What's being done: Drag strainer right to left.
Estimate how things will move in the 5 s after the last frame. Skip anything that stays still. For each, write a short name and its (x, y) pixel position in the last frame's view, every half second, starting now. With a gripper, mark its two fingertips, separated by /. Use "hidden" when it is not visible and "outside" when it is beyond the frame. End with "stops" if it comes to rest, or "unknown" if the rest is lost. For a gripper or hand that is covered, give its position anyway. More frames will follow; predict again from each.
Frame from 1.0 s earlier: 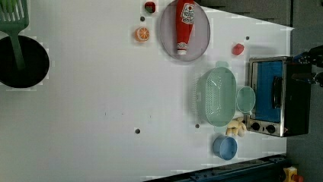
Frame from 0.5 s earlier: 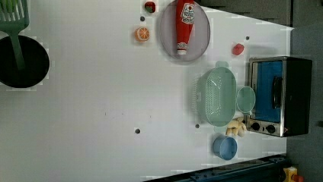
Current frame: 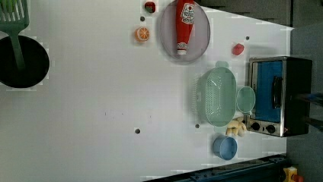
green oval strainer: (217, 97) (217, 97) (217, 97) (217, 97) (214, 96) (205, 98) (192, 96) (176, 98) (171, 95) (157, 96) (146, 98)
black robot gripper: (295, 97)/(303, 119) (226, 106)/(236, 126) (218, 99)/(223, 119) (209, 91)/(210, 113) (203, 88)/(203, 111) (191, 89)/(191, 112) (177, 87)/(177, 111) (156, 92)/(159, 116) (155, 85)/(157, 110) (139, 85)/(142, 111) (125, 86)/(128, 113)

